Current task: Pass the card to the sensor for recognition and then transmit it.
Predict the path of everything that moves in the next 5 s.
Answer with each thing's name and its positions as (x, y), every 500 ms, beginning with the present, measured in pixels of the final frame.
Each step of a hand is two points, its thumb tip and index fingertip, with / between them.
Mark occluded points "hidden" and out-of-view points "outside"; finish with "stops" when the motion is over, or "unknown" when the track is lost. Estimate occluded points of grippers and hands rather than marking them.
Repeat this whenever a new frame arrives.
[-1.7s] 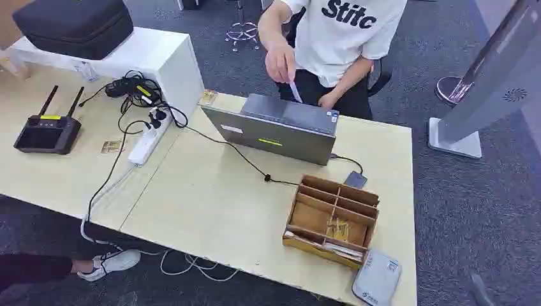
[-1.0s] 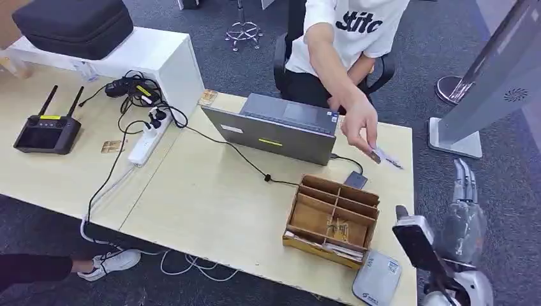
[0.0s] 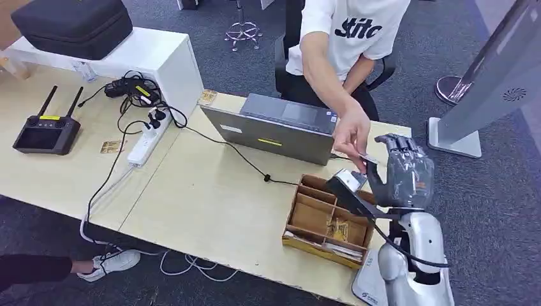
white ID card: (369, 159) (383, 186) (397, 214) (418, 246) (387, 261) (374, 263) (383, 261) (394, 260) (406, 265) (429, 253) (452, 241)
robot hand: (369, 163)/(376, 139) (381, 190)/(389, 171) (393, 218)/(402, 204) (411, 250)/(420, 238) (383, 265)/(390, 253) (372, 266)/(378, 254) (379, 265)/(386, 253) (390, 263)/(397, 250) (402, 269)/(410, 257) (425, 257)/(433, 247) (448, 246)/(456, 238)
human hand on the left: (362, 154)/(358, 158) (347, 125)/(345, 131) (333, 95)/(332, 104) (318, 84)/(318, 92) (311, 90)/(310, 98) (309, 93)/(309, 100) (309, 93)/(309, 101) (309, 93)/(309, 101) (309, 93)/(309, 101) (318, 88)/(319, 96) (328, 82)/(329, 90)
human hand on the right: (335, 104)/(337, 112) (330, 104)/(333, 111) (324, 104)/(328, 111) (318, 104)/(323, 110) stops

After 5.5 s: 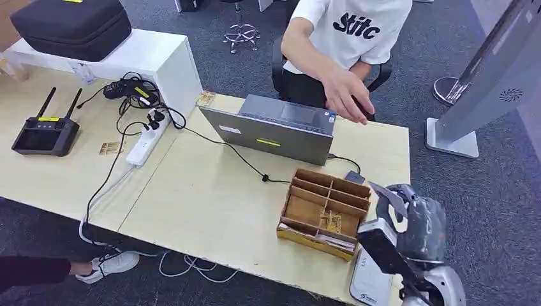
white ID card: (388, 198) (331, 139) (269, 98) (221, 92) (205, 100) stops
robot hand: (382, 200)/(389, 188) (327, 145)/(337, 128) (320, 166)/(335, 114) (329, 193)/(357, 132) (334, 244)/(368, 185) (328, 270)/(351, 213) (321, 270)/(331, 216) (322, 270)/(330, 217) (327, 270)/(336, 218) (338, 260)/(346, 225) (343, 249)/(347, 234)
human hand on the left: (373, 111)/(364, 123) (325, 128)/(322, 145) (272, 87)/(265, 95) (231, 84)/(222, 88) (267, 98)/(260, 106) (300, 99)/(293, 111) (298, 97)/(292, 109) (298, 97)/(292, 110) (302, 102)/(294, 118) stops
human hand on the right: (330, 102)/(333, 110) (339, 106)/(343, 114) (335, 106)/(340, 114) (327, 105)/(331, 113) (319, 105)/(324, 111) stops

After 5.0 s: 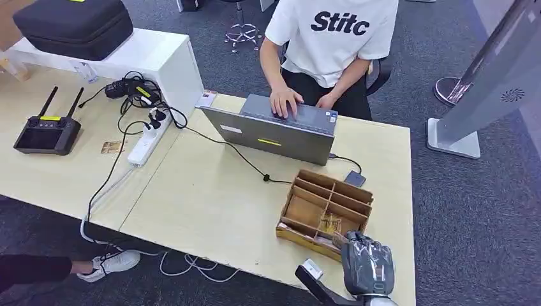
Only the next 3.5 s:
yellow printed card: (343, 243) (343, 228) (343, 213) (343, 189) (341, 128) (337, 116) (294, 102) (238, 103)
robot hand: (343, 249)/(347, 234) (346, 234)/(350, 220) (348, 219)/(353, 205) (349, 195)/(355, 182) (342, 137)/(352, 122) (340, 137)/(346, 115) (340, 140)/(342, 107) outside
human hand on the left: (303, 101)/(296, 115) (306, 97)/(299, 109) (309, 92)/(303, 103) (315, 95)/(309, 105) (336, 132)/(328, 139) (331, 118)/(325, 127) (292, 97)/(288, 103) (239, 94)/(234, 92)
human hand on the right: (317, 105)/(322, 111) (318, 105)/(323, 111) (318, 104)/(323, 111) (321, 104)/(325, 111) (330, 107)/(333, 113) stops

